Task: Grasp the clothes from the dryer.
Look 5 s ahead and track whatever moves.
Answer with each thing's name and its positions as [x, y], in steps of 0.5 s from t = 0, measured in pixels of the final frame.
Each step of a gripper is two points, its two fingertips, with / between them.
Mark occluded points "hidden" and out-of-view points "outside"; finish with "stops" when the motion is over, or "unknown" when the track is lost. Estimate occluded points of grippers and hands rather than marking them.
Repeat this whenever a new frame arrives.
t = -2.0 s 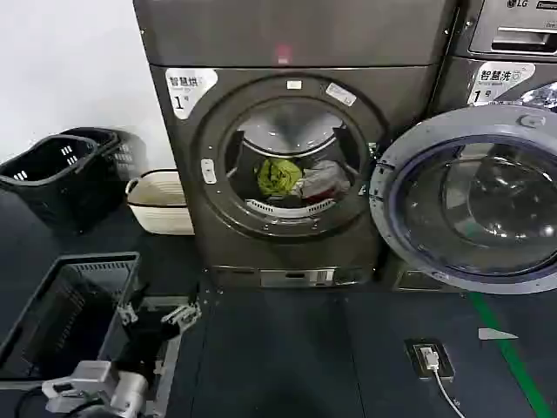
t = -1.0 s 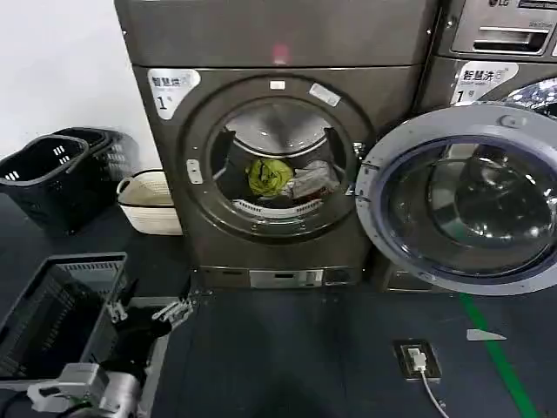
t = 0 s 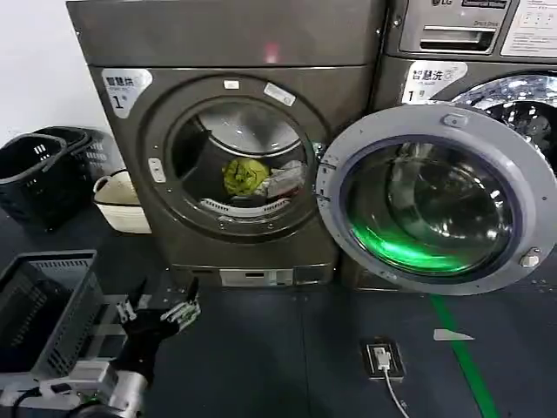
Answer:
white and red garment: [282, 180] [271, 181] [271, 185] [272, 194] [273, 204] [272, 217] [269, 226] stops
black robot gripper: [146, 277]/[196, 277] [148, 276]/[198, 275] [149, 274]/[200, 274] [149, 274]/[200, 274] [149, 273]/[199, 273] [148, 273]/[199, 272] [158, 261]/[205, 263] [183, 229]/[224, 234] [209, 198]/[246, 201] [219, 196]/[257, 196] [230, 203]/[268, 208]

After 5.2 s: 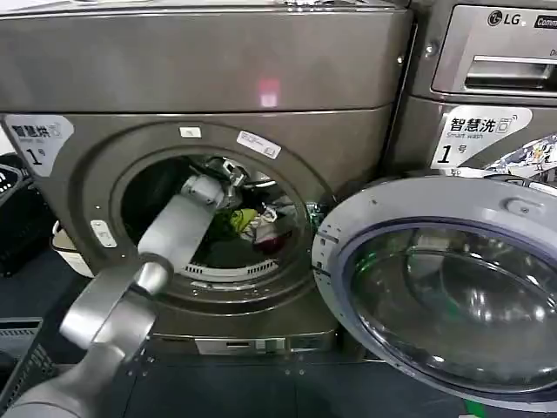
white and red garment: [271, 226] [271, 226] [271, 226] [271, 226] [271, 226] [272, 226] [271, 221] [267, 214] [254, 205] [249, 206] [250, 209]
black robot gripper: [234, 210]/[273, 220] [251, 216]/[250, 248] [260, 222]/[243, 259] [263, 227]/[247, 260] [266, 233]/[252, 259] [266, 237]/[259, 247] [265, 218]/[265, 223] [258, 187]/[263, 190] [232, 164]/[238, 165] [226, 166]/[232, 167] [229, 171]/[235, 172]

